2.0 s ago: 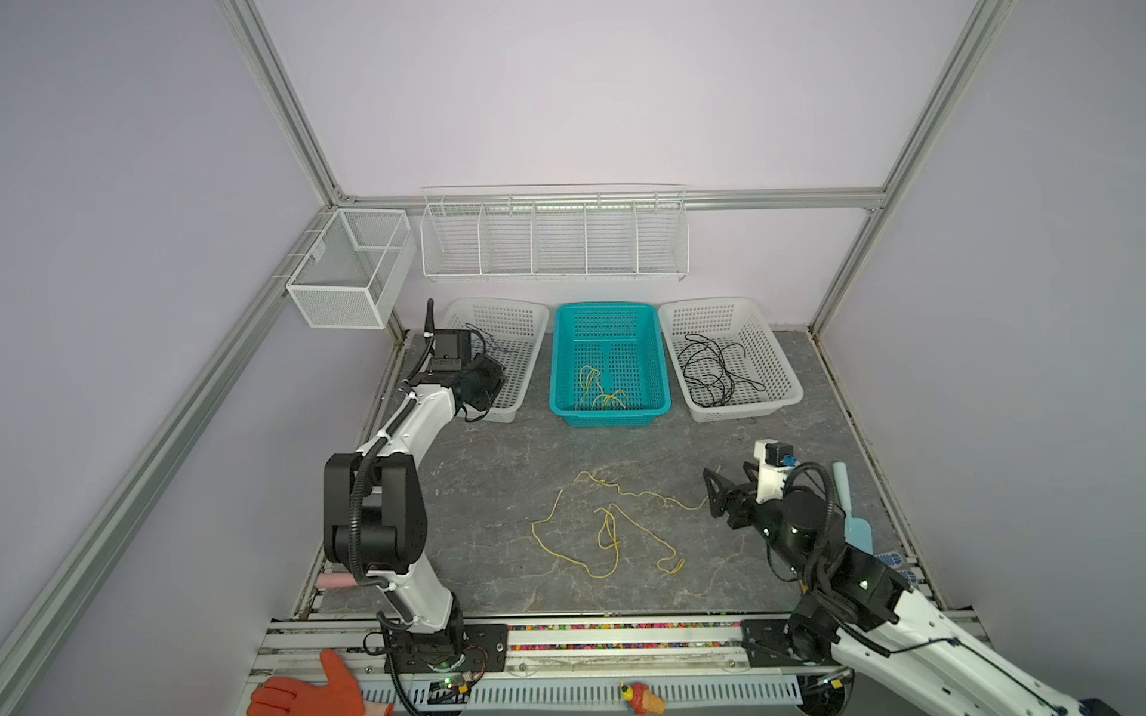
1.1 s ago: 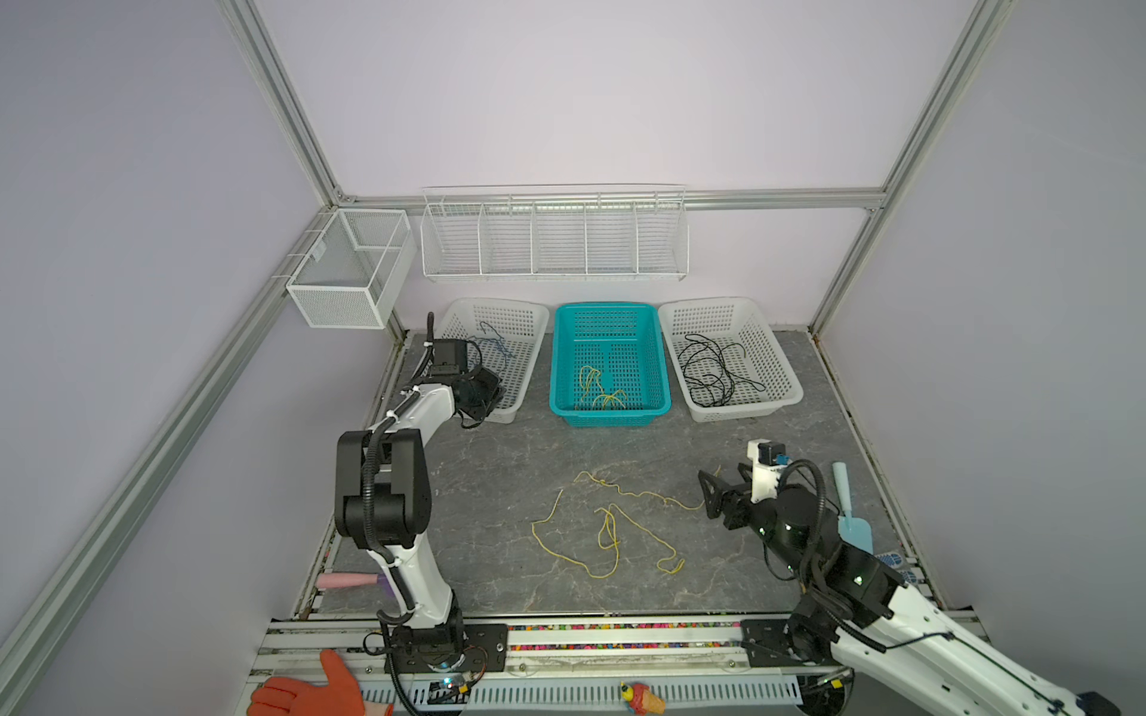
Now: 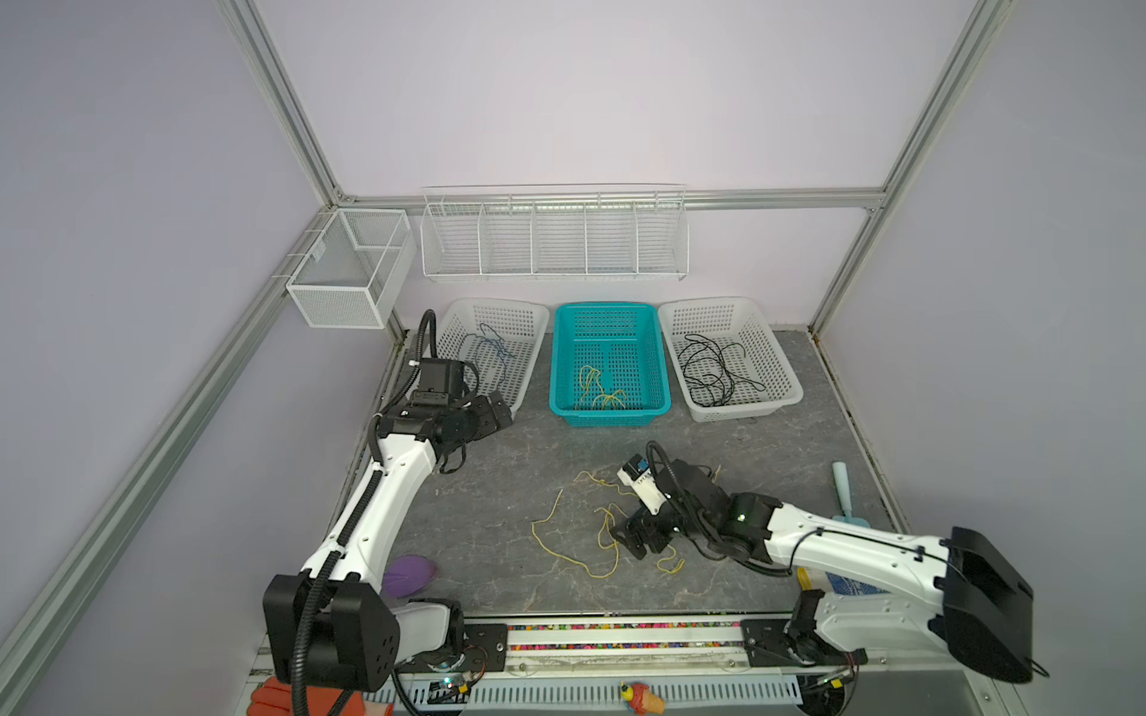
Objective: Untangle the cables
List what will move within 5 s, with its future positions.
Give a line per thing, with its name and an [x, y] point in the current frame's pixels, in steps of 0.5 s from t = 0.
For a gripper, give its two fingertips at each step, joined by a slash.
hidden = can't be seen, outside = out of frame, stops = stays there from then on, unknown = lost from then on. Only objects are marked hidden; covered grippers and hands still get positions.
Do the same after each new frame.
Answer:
yellow cable: [577, 542] [577, 542] [580, 525] [584, 503] [597, 461] [609, 418] [615, 391] stops
left gripper: [510, 424]/[500, 396] [510, 455]/[503, 426] [511, 457]/[504, 428] [516, 461]/[508, 432] [533, 473]/[526, 443] [550, 485]/[543, 455] [567, 500]/[562, 470] [585, 518]/[583, 491] [602, 537]/[604, 511] [604, 538]/[608, 520] [603, 533]/[607, 523]
right gripper: [638, 557]/[612, 530] [627, 544]/[607, 523] [629, 530]/[616, 516] [631, 509]/[624, 500] [632, 457]/[627, 446] [633, 405]/[630, 393] [649, 394]/[644, 377] [688, 444]/[675, 416] [726, 495]/[705, 454] [733, 511]/[711, 468] [733, 519]/[712, 475]

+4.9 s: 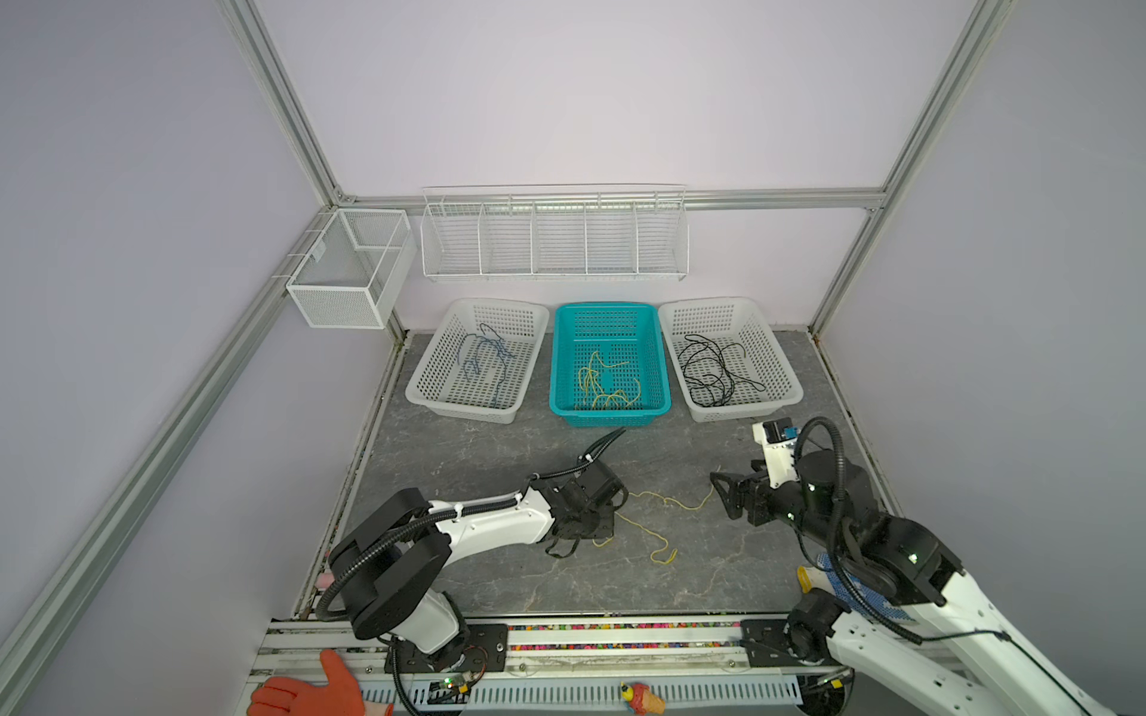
yellow cable: [636, 535] [632, 502] [626, 422] [619, 383] [613, 387] [605, 394] stops
left gripper: [603, 535]/[607, 524] [592, 510]/[595, 500] [584, 432]/[587, 424] [584, 385]/[589, 378] [585, 376]/[592, 373] [591, 364]/[603, 351] [601, 375]/[602, 341] [576, 424]/[579, 385] [554, 449]/[556, 407] [532, 475]/[532, 428] [515, 500]/[516, 449]
right gripper: [732, 517]/[711, 474] [760, 528]/[737, 480] [774, 542]/[752, 492] [774, 547]/[754, 497] [779, 546]/[759, 495] [777, 545]/[757, 494] [771, 540]/[751, 491] [754, 535]/[735, 489] [717, 529]/[699, 490] [681, 523]/[663, 490] [638, 521]/[621, 493]

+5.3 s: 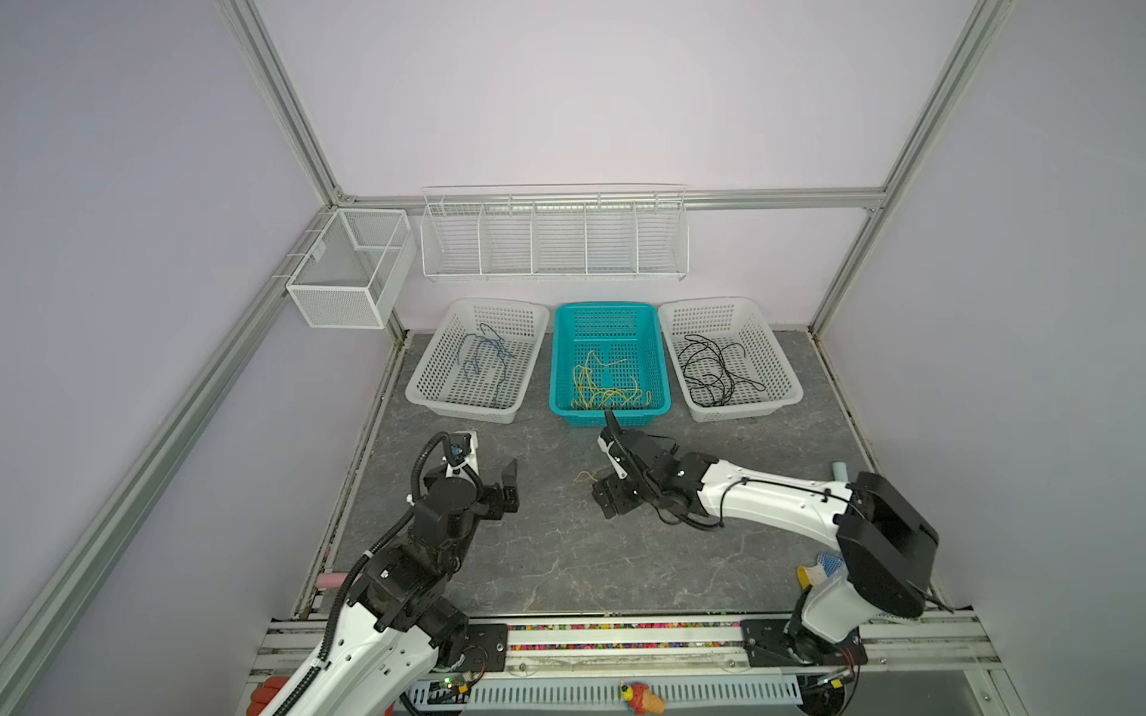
yellow cable: [648, 490] [648, 490] [653, 520] [649, 482] [644, 425] [605, 358] [598, 363] [600, 362] [595, 365] stops
right gripper: [609, 516]/[595, 490] [603, 505]/[591, 483] [602, 500]/[594, 488] [610, 473]/[603, 463] [616, 414]/[611, 404] [589, 356]/[584, 345] [578, 349]/[571, 333] [592, 352]/[588, 334] [598, 359]/[594, 338] [598, 360]/[595, 335] [653, 384]/[647, 353]

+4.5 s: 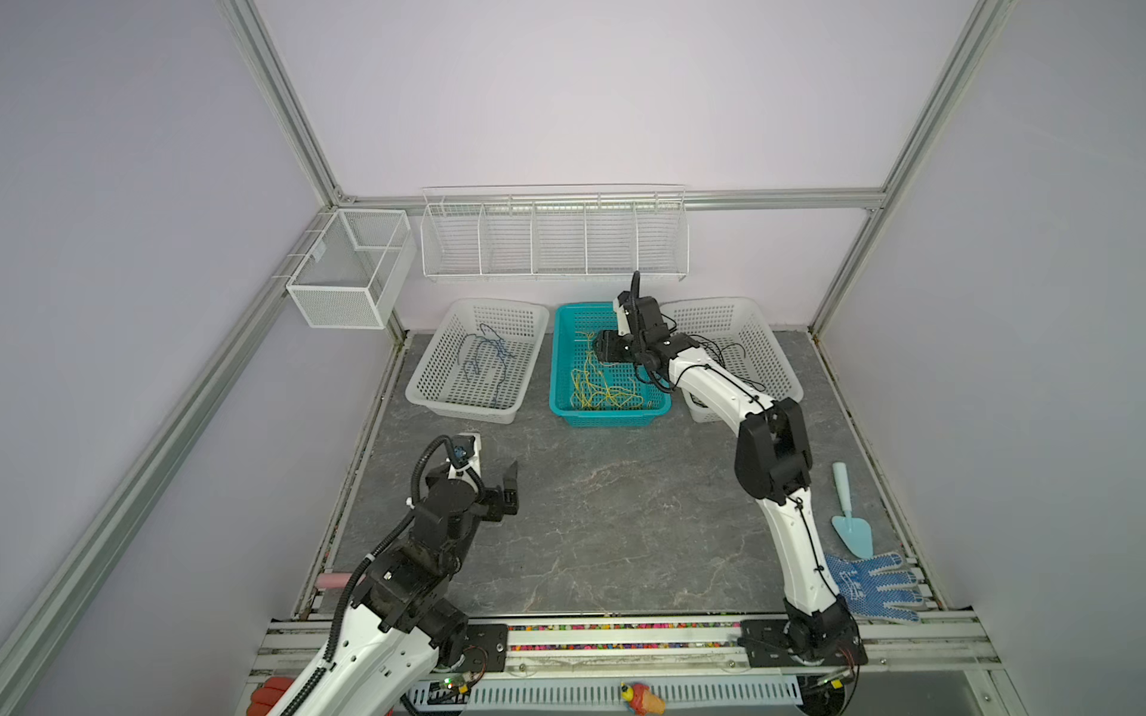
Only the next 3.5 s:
left gripper: [514, 514]/[516, 464] [512, 509]/[511, 459] [514, 490]/[509, 444] [500, 465]/[493, 430] [490, 457]/[483, 428] [485, 453]/[477, 426] stops
right gripper: [598, 360]/[595, 335] [653, 384]/[647, 353] [719, 434]/[717, 398] [754, 461]/[758, 425] [762, 462]/[767, 430] [760, 461]/[762, 432] [753, 463]/[751, 436] [751, 462]/[749, 434]

